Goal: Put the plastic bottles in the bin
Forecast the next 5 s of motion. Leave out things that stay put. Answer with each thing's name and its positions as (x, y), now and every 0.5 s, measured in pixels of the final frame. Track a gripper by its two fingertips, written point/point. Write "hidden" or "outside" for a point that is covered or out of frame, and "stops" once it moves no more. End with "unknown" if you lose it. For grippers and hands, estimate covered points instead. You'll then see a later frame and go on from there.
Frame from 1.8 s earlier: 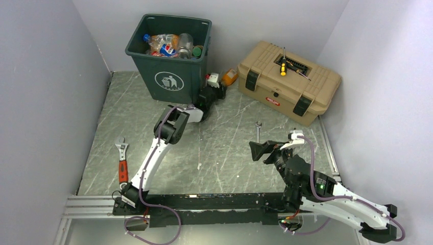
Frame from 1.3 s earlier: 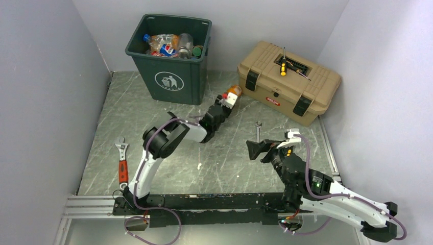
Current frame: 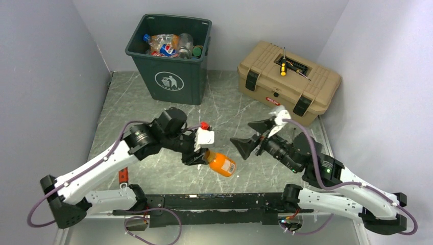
orange plastic bottle: (221, 164) (221, 173) (222, 172) (221, 168) (221, 152) (220, 142) (219, 141) (219, 140) (197, 110) (171, 74) (147, 40)
robot's left gripper: (209, 153)/(209, 162) (209, 160)/(207, 171) (210, 159)/(208, 169) (210, 157)/(208, 167) (207, 136)/(208, 160) (208, 109)/(214, 124) (222, 118)/(225, 132) (225, 127)/(226, 135) (209, 104)/(214, 112) (154, 27)/(163, 29) (138, 24)/(145, 23)
robot's right gripper: (230, 138)/(247, 123) (220, 155)/(229, 137) (219, 171)/(222, 152) (219, 177)/(221, 164) (219, 167)/(222, 154) (215, 149)/(220, 137) (213, 149)/(219, 136) (213, 148)/(219, 134) (224, 140)/(236, 127) (247, 135)/(265, 134) (255, 136)/(272, 136)

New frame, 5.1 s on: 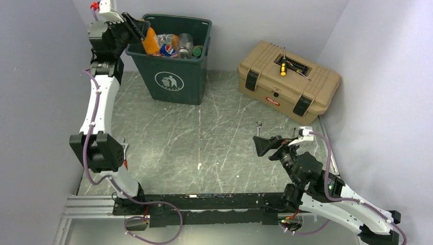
orange plastic bottle: (150, 40) (164, 47) stops
robot's left gripper: (141, 24)/(148, 23) (156, 35)/(168, 31) (140, 23)/(158, 21) (98, 58)/(125, 53) (120, 125)/(139, 114) (132, 131)/(152, 124) (137, 125)/(157, 124) (134, 131)/(151, 129) (138, 124)/(156, 124) (135, 123)/(153, 122) (135, 120)/(152, 119)
robot's right gripper: (254, 136)/(271, 136) (253, 136)/(270, 137) (253, 137)/(271, 136) (256, 134)/(274, 133) (254, 130)/(272, 130) (250, 128)/(270, 133) (251, 128)/(272, 133) (263, 117)/(283, 122) (273, 121)/(293, 125) (281, 122)/(299, 127) (279, 119)/(298, 124)

